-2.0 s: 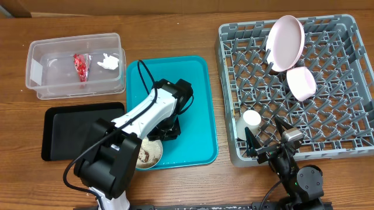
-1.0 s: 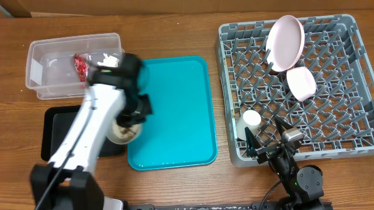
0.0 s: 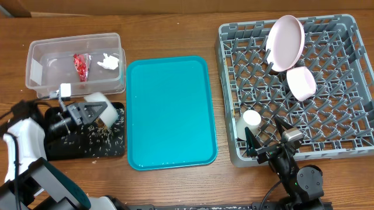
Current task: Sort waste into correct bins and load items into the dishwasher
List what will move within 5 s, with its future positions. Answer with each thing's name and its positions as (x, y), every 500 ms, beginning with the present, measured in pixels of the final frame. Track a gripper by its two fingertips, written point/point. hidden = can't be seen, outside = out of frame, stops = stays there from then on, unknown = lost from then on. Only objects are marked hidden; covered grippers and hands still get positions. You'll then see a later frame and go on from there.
white bowl: (102, 109) (96, 119) (92, 112) (107, 108) (143, 97) (193, 73) (245, 54) (248, 66) (252, 74) (256, 83) (257, 86)
rice with brown food scrap: (103, 127) (91, 141) (90, 139) (90, 139) (91, 138) stops
robot's left gripper: (105, 104)/(106, 104) (95, 116)/(95, 116) (90, 110)/(90, 110) (94, 113)/(94, 113) (130, 110)/(130, 110) (198, 73)/(198, 73) (248, 55)/(248, 55) (248, 64)/(248, 64) (253, 66)/(253, 66) (252, 65)/(254, 64) (234, 54)/(248, 46)

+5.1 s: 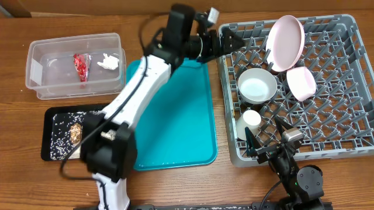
white bowl: (257, 86) (258, 86) (258, 86) (257, 86) (258, 87) (257, 86) (247, 72) (243, 59) (235, 64) (231, 68) (239, 70)
robot's left gripper: (224, 52)/(244, 44) (223, 61)/(245, 74) (230, 81)/(248, 94) (232, 80)/(247, 91) (238, 83)/(247, 88) (244, 81)/(244, 81) (229, 64)/(229, 64) (230, 61)/(231, 61) (215, 71)/(215, 71) (214, 64)/(214, 64) (221, 64)/(221, 64)

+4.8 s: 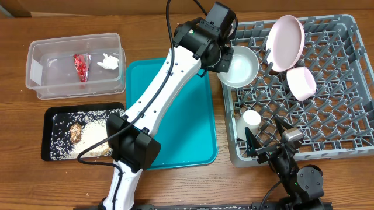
white bowl: (238, 67) (240, 75) (245, 74) hidden hidden hidden hidden (246, 41) (261, 44) (267, 48) (265, 47)
robot's left gripper: (220, 64)/(220, 64) (218, 70)/(230, 72) (217, 58)/(237, 61) (259, 66)/(275, 78) (259, 73)/(269, 82) (264, 82)/(264, 82) (263, 70)/(263, 70) (265, 27)/(265, 27) (275, 35)/(275, 35) (278, 24)/(278, 24) (272, 28)/(272, 27)

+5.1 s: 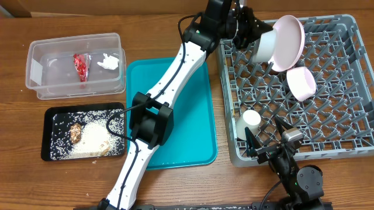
white bowl: (264, 47) (245, 55) (236, 75) (206, 67) (182, 87) (194, 85) (228, 71) (253, 69) (256, 70) (246, 66) (238, 61)
robot's left gripper: (269, 29)/(269, 29) (255, 38)/(255, 38) (245, 60)/(245, 60) (221, 62)/(221, 62) (192, 81)/(193, 81) (201, 80)/(201, 80) (232, 62)/(232, 62) (257, 66)/(257, 66) (260, 60)/(260, 60) (249, 62)/(254, 54) (222, 55)/(226, 42)

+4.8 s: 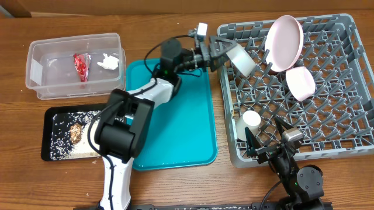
robot's left gripper: (231, 55)/(236, 43) (216, 60)/(220, 45) (192, 43)/(192, 29) (167, 73)/(187, 59) (131, 113)/(163, 106) (135, 94)/(166, 89) (126, 86)/(160, 94) (108, 119)/(141, 123) (116, 123)/(146, 125) stops

